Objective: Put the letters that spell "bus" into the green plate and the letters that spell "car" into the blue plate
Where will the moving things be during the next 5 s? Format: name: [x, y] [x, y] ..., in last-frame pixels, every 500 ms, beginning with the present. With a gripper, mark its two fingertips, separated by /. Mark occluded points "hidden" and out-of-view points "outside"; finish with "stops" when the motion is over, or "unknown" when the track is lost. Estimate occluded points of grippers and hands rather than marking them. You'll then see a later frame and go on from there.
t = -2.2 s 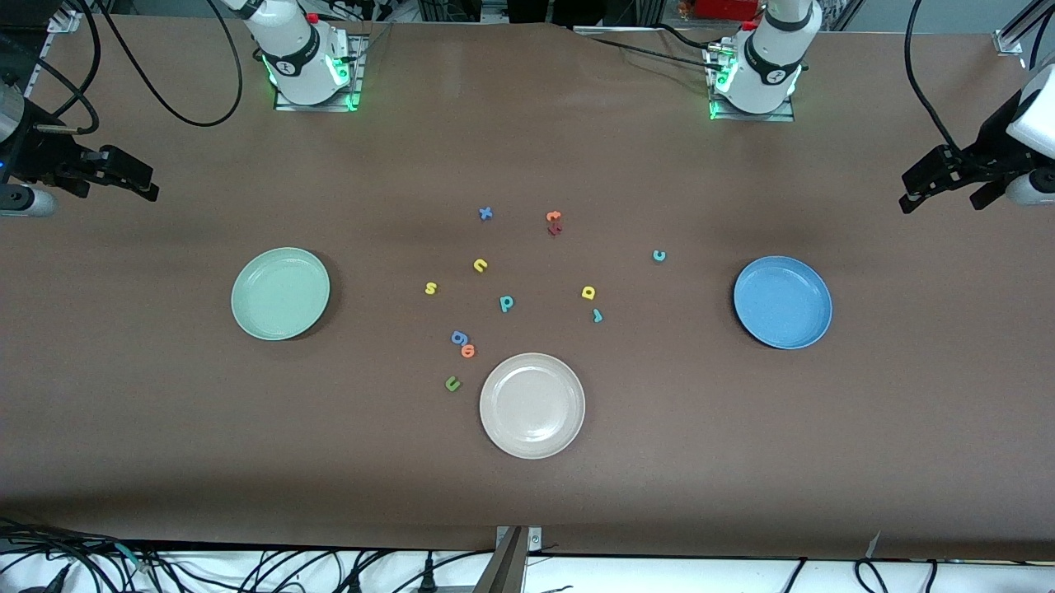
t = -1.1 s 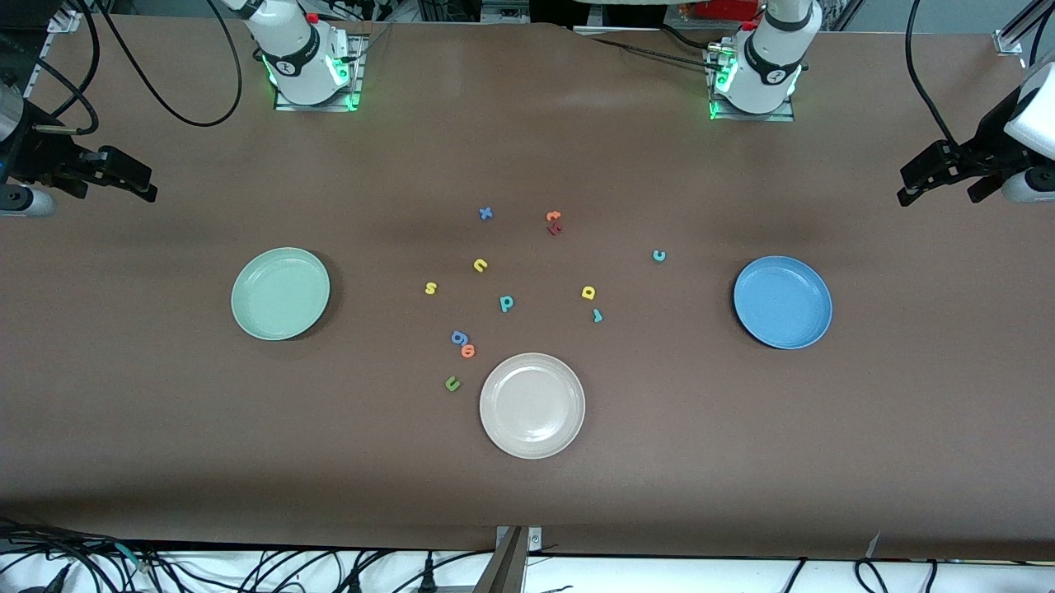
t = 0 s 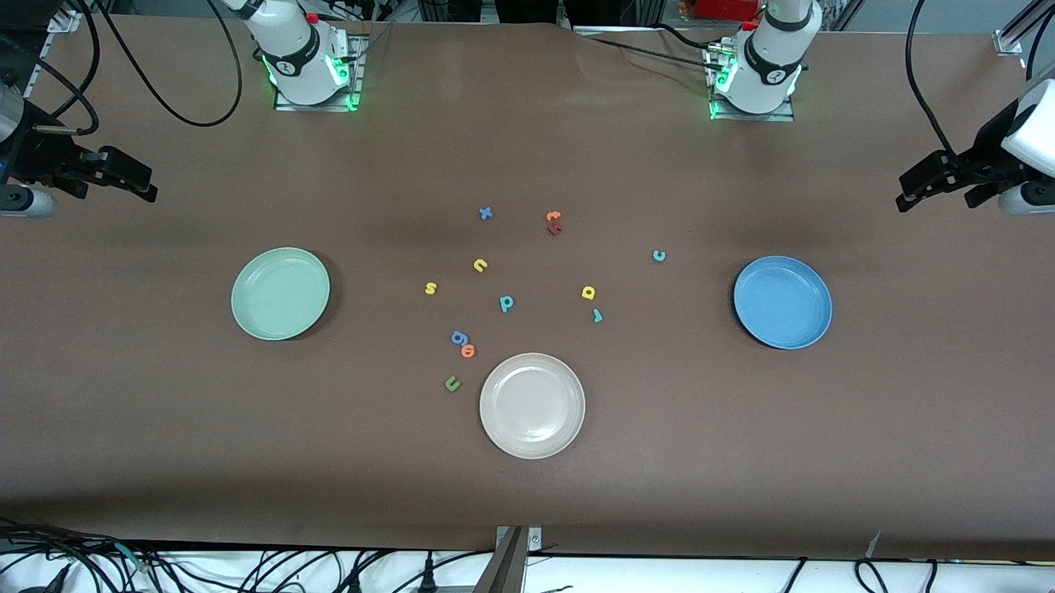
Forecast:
robot's left gripper: [901, 205]/[964, 201] [898, 204]/[961, 200] [899, 204]/[962, 200] [901, 204]/[964, 200] [901, 204]/[964, 200] [901, 204]/[964, 200] [901, 204]/[964, 200] [888, 210]/[949, 207] [788, 254]/[839, 256] [723, 259]/[769, 267] [675, 276]/[718, 288]
robot's right gripper: [89, 193]/[152, 197] [95, 195]/[159, 197] [95, 195]/[159, 197] [96, 195]/[160, 198] [101, 199]/[164, 201] [102, 200]/[165, 203] [127, 209]/[189, 209] [268, 242]/[325, 234] [384, 259]/[433, 259] [423, 283]/[449, 286] [416, 290]/[441, 293]

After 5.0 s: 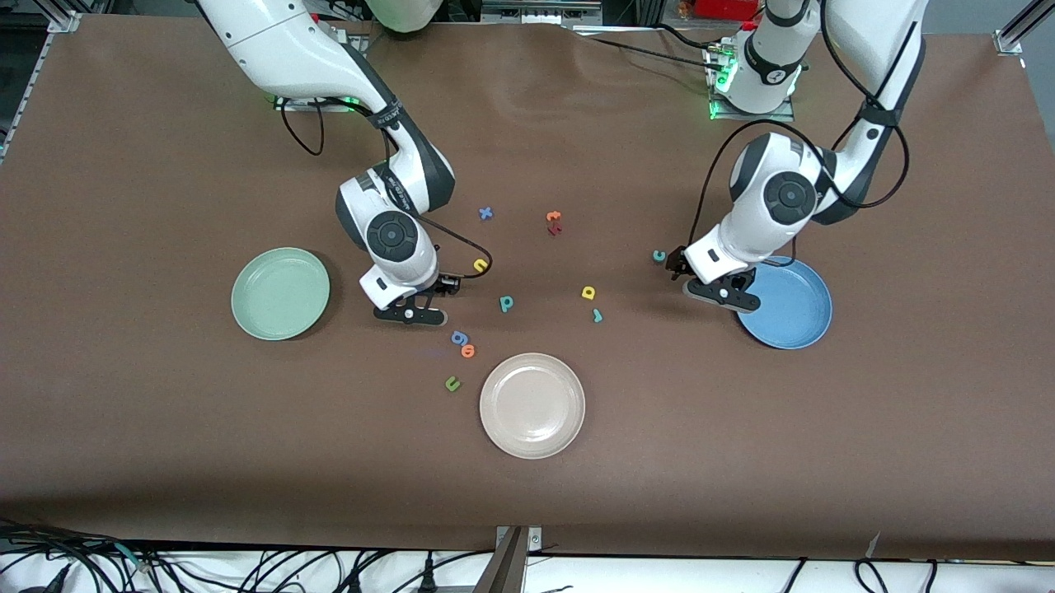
robot's left gripper: [676, 276]/[718, 288] [647, 267]/[687, 280] [647, 261]/[684, 272] [636, 247]/[670, 257] [641, 250]/[667, 257] [651, 255]/[668, 260] [656, 259]/[668, 262] [677, 275]/[689, 278] [743, 293]/[755, 298] [774, 293]/[787, 298] [763, 290]/[784, 297]
robot's right gripper: [416, 290]/[441, 293] [424, 291]/[434, 292] [416, 293]/[427, 295] [317, 316]/[328, 316] [280, 293]/[300, 293] [319, 275]/[362, 279] [424, 254]/[458, 267] [478, 254]/[499, 265] [466, 267]/[486, 278] [470, 267]/[488, 276] [475, 269]/[485, 274]

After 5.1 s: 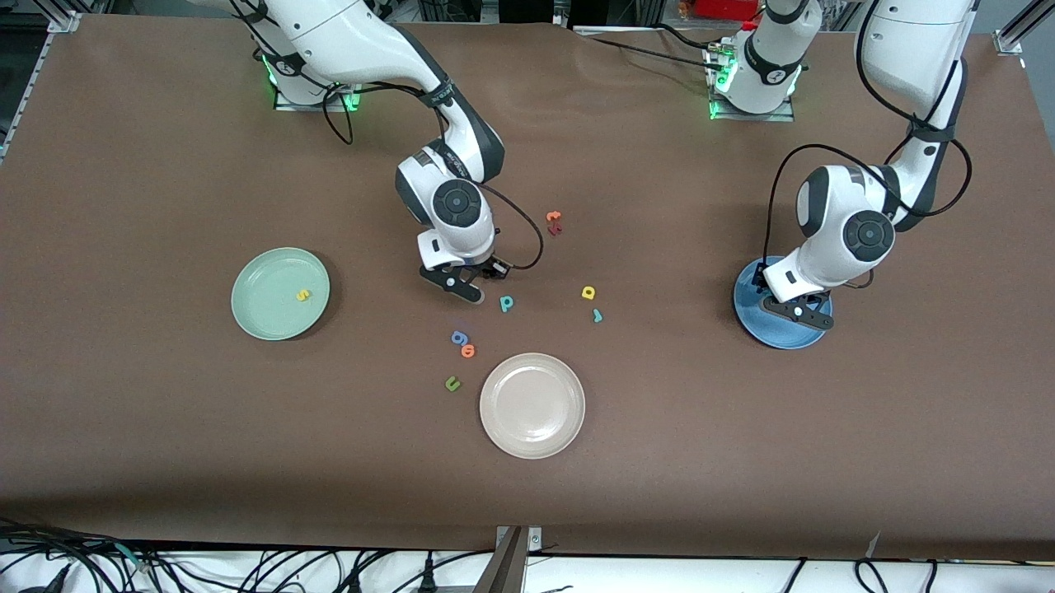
robot's left gripper: [761, 289]/[786, 297] [723, 290]/[757, 299] [680, 292]/[722, 295] [629, 305]/[669, 295] [606, 324]/[640, 303] [585, 324]/[614, 298] [586, 324]/[612, 300] [588, 321]/[607, 304] [592, 319]/[602, 312] [605, 321]/[611, 317] [659, 322]/[668, 320]
robot's right gripper: [475, 270]/[485, 275] [423, 287]/[434, 291] [312, 314]/[325, 315] [281, 307]/[299, 307] [309, 298]/[351, 296] [401, 290]/[436, 285] [454, 290]/[483, 289] [484, 293]/[510, 290] [498, 298]/[520, 294] [499, 305]/[520, 299] [498, 308]/[516, 301]

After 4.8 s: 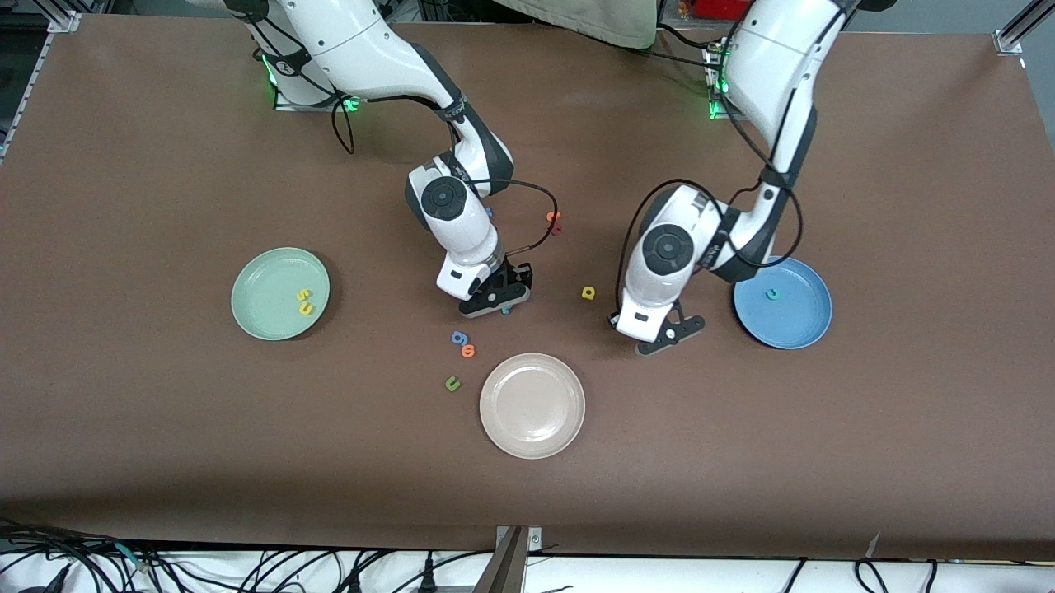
teal letter b: [506, 303] hidden hidden hidden hidden hidden hidden [285, 290] stops
robot's left gripper: [632, 323]/[639, 319] [698, 316]/[707, 315] [769, 299]/[778, 302] [781, 292]/[789, 296] [772, 295]/[780, 298] [765, 301]/[773, 302] [750, 302]/[780, 305] [704, 302]/[742, 301] [655, 297]/[691, 288] [591, 287]/[627, 276] [580, 283]/[619, 283]
robot's right gripper: [498, 306]/[519, 299] [503, 307]/[510, 305] [500, 308]/[504, 306] [420, 307]/[424, 306] [327, 279]/[332, 278] [278, 285]/[289, 286] [251, 284]/[299, 284] [220, 274]/[277, 270] [198, 237]/[257, 230] [152, 194]/[213, 190] [110, 212]/[171, 207]

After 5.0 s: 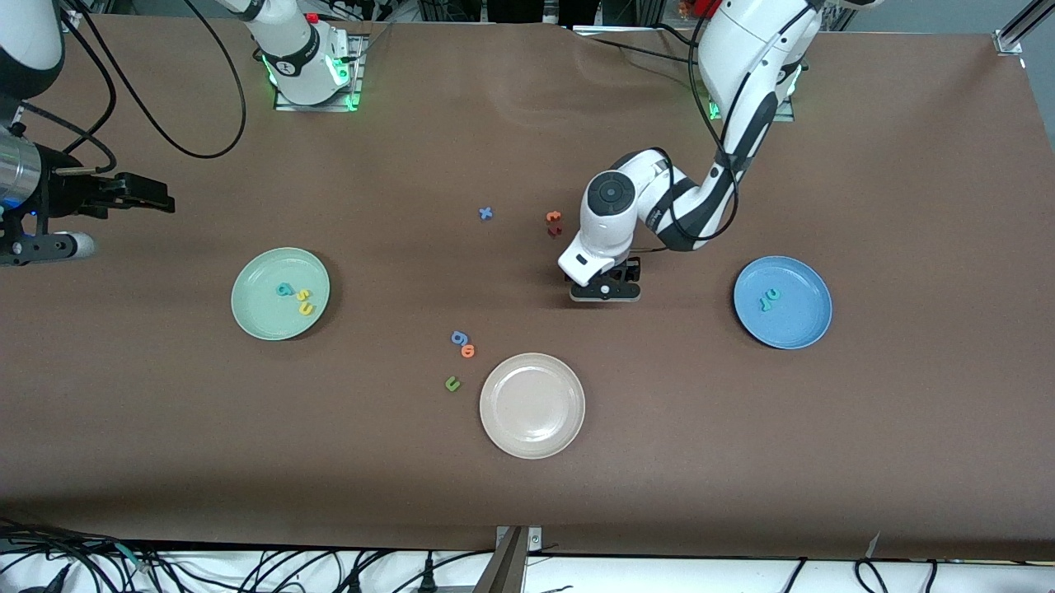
robot's left gripper: [581, 283]/[619, 283] [574, 281]/[612, 285] [577, 281]/[611, 289] [579, 288]/[612, 298] [581, 292]/[611, 302] [590, 300]/[603, 304] [627, 321]/[639, 324] [718, 323]/[731, 328] [774, 315]/[786, 321] [788, 308]/[800, 313] [782, 308]/[812, 319]
robot's right gripper: [110, 211]/[171, 206] [84, 170]/[145, 173] [80, 186]/[144, 189] [90, 188]/[153, 190] stops

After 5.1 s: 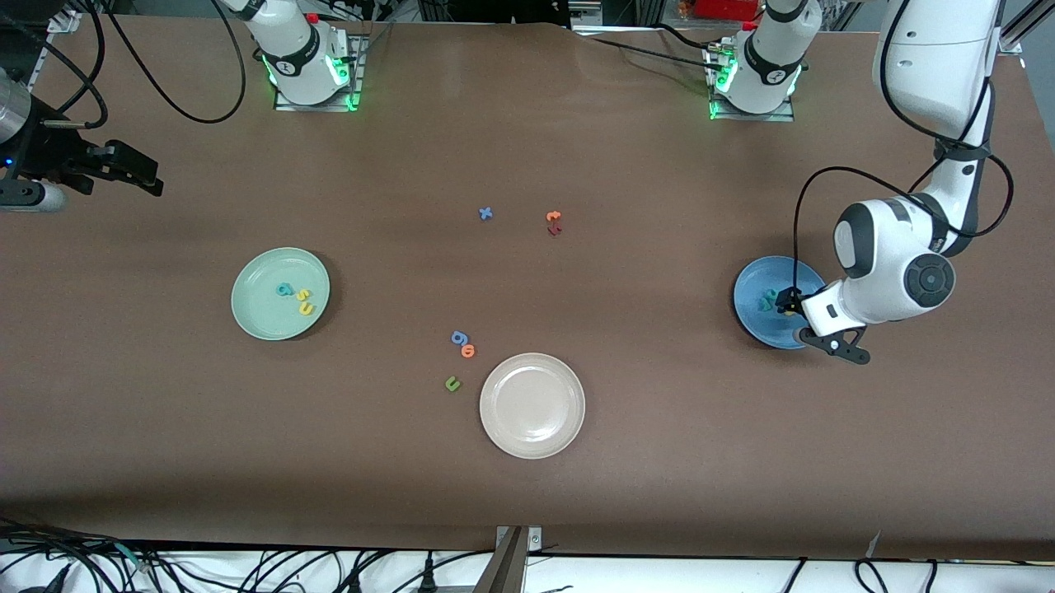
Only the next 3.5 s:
robot's left gripper: [782, 309]/[816, 322] [843, 309]/[892, 326] [933, 292]/[999, 313] [983, 259]/outside [954, 228]/[1027, 241] [958, 225]/[1029, 235] [950, 212]/[1018, 219] [905, 193]/[976, 201]

